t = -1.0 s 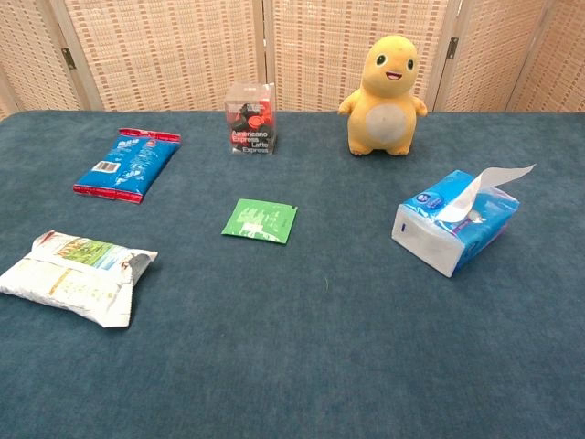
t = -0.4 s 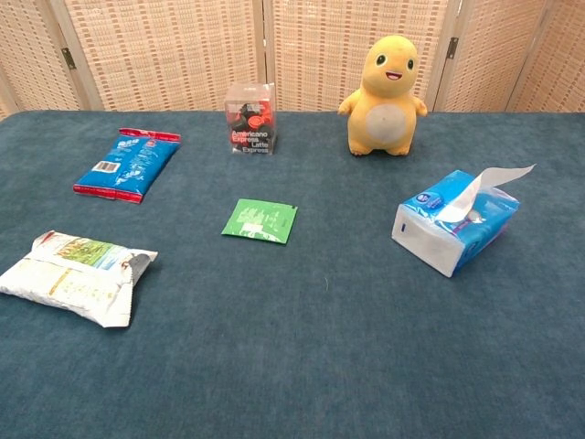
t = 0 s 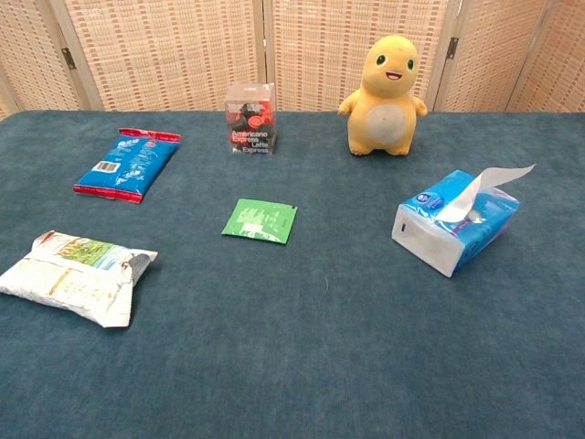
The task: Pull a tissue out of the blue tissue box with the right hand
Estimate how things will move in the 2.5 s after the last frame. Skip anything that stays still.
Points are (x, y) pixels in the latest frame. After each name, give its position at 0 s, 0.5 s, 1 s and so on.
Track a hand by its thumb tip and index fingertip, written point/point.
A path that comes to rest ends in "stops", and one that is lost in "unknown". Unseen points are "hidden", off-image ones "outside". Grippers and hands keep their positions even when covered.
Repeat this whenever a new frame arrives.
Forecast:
white tissue: (475, 190) (475, 190) (475, 190) (484, 165) (521, 130) (548, 247)
right hand: outside (550, 185)/(533, 134) (489, 187)/(481, 177) (481, 167)/(479, 164) outside outside

